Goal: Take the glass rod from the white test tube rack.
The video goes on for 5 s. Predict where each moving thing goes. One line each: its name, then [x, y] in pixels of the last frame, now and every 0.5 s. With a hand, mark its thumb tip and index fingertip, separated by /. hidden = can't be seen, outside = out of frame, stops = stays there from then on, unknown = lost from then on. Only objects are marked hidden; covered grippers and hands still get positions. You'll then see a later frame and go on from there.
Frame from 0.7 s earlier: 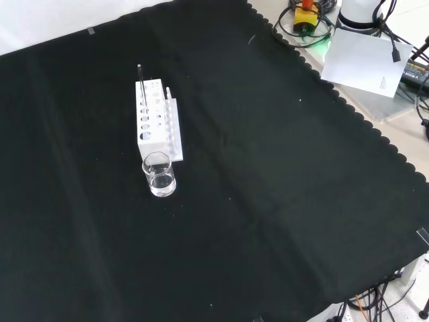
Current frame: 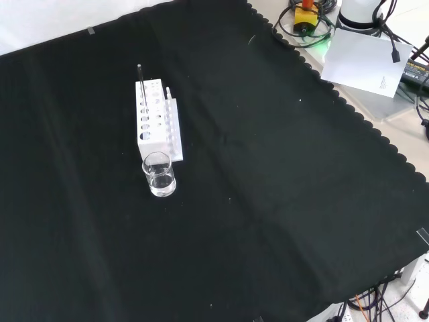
white five-fingered robot hand: outside outside outside outside outside [162, 30]/[107, 17] [156, 42]/[104, 34] [148, 56]/[100, 52] [158, 62]/[113, 60] [155, 72]/[119, 73] [150, 75]/[125, 77]

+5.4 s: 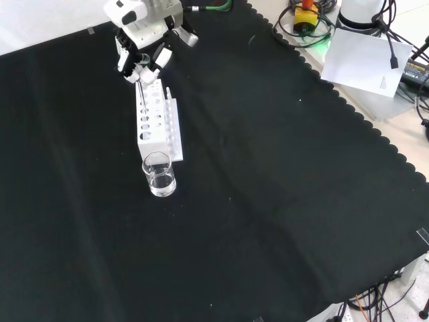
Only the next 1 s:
clear glass rod: [143, 101] [136, 88] [131, 78]
white five-fingered robot hand: [145, 78]/[133, 78] [143, 59]/[130, 59] [142, 44]/[128, 44]

